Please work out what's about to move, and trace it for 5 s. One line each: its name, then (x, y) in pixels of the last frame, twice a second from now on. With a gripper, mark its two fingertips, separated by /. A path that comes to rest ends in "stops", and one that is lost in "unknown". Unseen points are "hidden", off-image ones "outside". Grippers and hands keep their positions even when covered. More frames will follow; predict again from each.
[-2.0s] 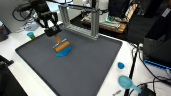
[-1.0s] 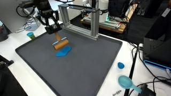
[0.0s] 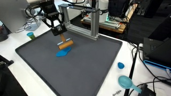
wooden roller with black grip block: (63, 37) (62, 42) (62, 42) (62, 41) (62, 41) (61, 38) (60, 36) (59, 33) (71, 18) (79, 7) (76, 8)
gripper: (57, 32)/(63, 29) (57, 37)/(63, 35) (57, 37)/(62, 34) (57, 36)/(62, 33) (57, 36)/(62, 34) (57, 36)/(62, 33) (56, 35)/(61, 33) (52, 27)/(58, 25) outside outside outside

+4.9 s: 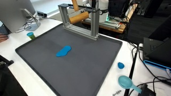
wooden roller with black grip block: (76, 8) (72, 10) (71, 11) (76, 14) (79, 16) (82, 15) (83, 15) (83, 14) (84, 14) (86, 13) (86, 13)
gripper: outside outside outside (69, 4)/(74, 4) (77, 6)/(82, 7) (78, 6)/(83, 7) (79, 6)/(84, 7) (79, 5)/(84, 6) (81, 5)/(85, 6) (82, 4)/(87, 5) (83, 4)/(88, 5)

